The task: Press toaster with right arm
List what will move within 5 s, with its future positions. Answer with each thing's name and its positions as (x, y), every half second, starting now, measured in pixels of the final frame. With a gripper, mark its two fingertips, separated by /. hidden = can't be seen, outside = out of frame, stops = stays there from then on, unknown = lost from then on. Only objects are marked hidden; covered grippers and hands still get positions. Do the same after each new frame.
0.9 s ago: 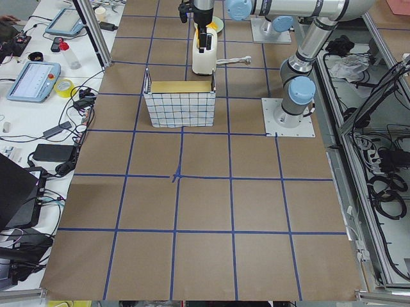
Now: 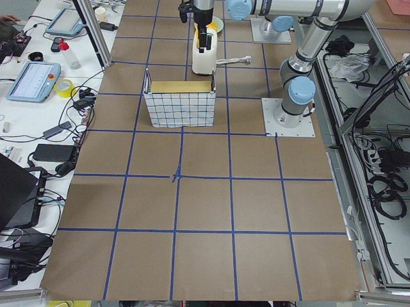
right gripper: outside outside outside outside outside (203, 23)/(204, 23) (203, 29)/(204, 29) (204, 33)/(205, 33) (204, 35)/(205, 35) (204, 37)/(205, 37) (204, 40)/(205, 40)

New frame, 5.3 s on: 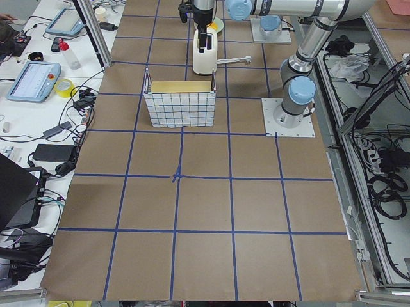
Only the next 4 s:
right gripper: (204, 43)/(205, 43) (203, 43)/(205, 43) (203, 43)/(204, 43) (203, 38)/(204, 38) (203, 31)/(204, 31) (203, 27)/(204, 27) outside outside outside

